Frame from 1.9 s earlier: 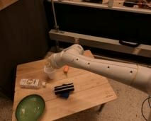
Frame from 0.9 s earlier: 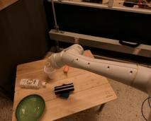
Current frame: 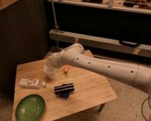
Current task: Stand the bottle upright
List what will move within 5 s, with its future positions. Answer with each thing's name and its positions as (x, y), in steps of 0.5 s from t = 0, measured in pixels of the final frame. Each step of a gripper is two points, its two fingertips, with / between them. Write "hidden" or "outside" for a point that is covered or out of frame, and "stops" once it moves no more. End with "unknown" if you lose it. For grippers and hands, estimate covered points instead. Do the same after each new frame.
white plastic cup: (50, 71) (50, 71) (50, 71) (50, 71) (50, 71) (50, 71) (50, 72) (51, 72) (53, 72) (58, 75) (60, 77)
robot's right gripper: (46, 63)/(46, 61) (48, 53)/(48, 51) (48, 51)/(48, 48) (46, 53)/(46, 51) (47, 70)/(45, 59) (47, 80)/(44, 62) (47, 83)/(44, 66) (44, 86)/(42, 70) (44, 88)/(42, 73) (43, 90)/(41, 75) (42, 90)/(39, 75)

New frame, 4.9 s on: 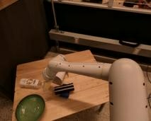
clear bottle with white label: (32, 84) (32, 84) (32, 84) (32, 84) (31, 85) (32, 85) (36, 82) (46, 78) (61, 81) (63, 79) (63, 77)
white plastic cup: (60, 77) (60, 77) (59, 77) (57, 76) (55, 75) hidden (48, 68) (46, 64) (46, 59) hidden hidden
robot's right gripper: (42, 90)/(39, 75) (43, 90)/(40, 75) (43, 90)/(42, 76) (42, 90)/(41, 78) (41, 87)/(40, 82) (40, 86)/(40, 81) (44, 78)/(43, 73) (50, 72)/(48, 67) (52, 67)/(50, 62) (53, 71)/(50, 59) (61, 75)/(59, 60)

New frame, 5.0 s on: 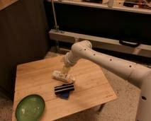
robot's right gripper: (61, 75)/(59, 60) (68, 77)/(69, 62) (74, 80)/(75, 66) (75, 80)/(76, 71) (75, 80)/(76, 74) (70, 81)/(70, 71) (70, 84)/(71, 74) (72, 85)/(74, 75) (72, 85)/(75, 75) (72, 84)/(75, 75) (72, 82)/(73, 77)

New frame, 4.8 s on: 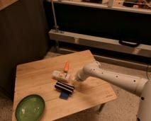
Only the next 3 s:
clear bottle with white label: (63, 77) (63, 76) (63, 74) (68, 68) (71, 67) (76, 69) (79, 71)
robot's right gripper: (71, 83)/(74, 76) (72, 80)/(73, 78) (73, 74)/(74, 71) (75, 64)/(75, 61) (77, 60)/(76, 57) (81, 61)/(80, 59) (83, 64)/(81, 62)

